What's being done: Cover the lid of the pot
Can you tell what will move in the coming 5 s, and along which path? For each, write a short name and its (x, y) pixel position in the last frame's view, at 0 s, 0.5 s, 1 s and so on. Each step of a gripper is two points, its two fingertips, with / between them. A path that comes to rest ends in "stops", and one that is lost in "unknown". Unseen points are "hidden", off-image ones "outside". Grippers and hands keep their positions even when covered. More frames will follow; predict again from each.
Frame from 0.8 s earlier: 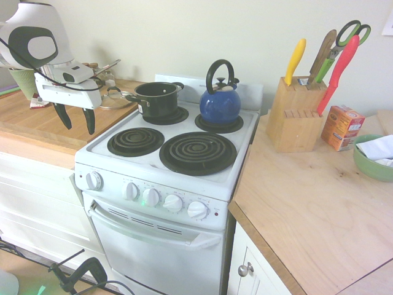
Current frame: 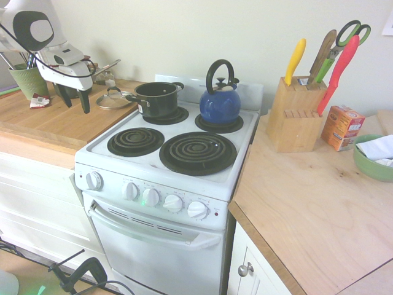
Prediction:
glass pot lid: (115, 100) (115, 100) (115, 100) (115, 100) (115, 100) (115, 100) (115, 100) (115, 100) (114, 97) (109, 82) (125, 81)
gripper: (88, 109)/(73, 104) (98, 95)/(89, 88) (104, 94)/(101, 86) (110, 95)/(109, 87) (117, 96)/(117, 88) (117, 96)/(117, 89) (117, 96)/(117, 92) (116, 94)/(116, 94) (116, 92)/(116, 92) (109, 76)/(109, 76) (121, 61)/(121, 61)

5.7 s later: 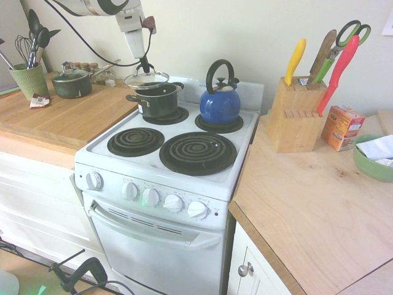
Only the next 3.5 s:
glass pot lid: (146, 79) (153, 81) (156, 83) (156, 85) stops
gripper: (147, 70)/(147, 70) (155, 74)/(155, 74) (158, 75)/(158, 75) (158, 77)/(158, 77) (157, 80)/(157, 80) (157, 81)/(157, 81) (156, 81)/(156, 81) (149, 72)/(148, 68)

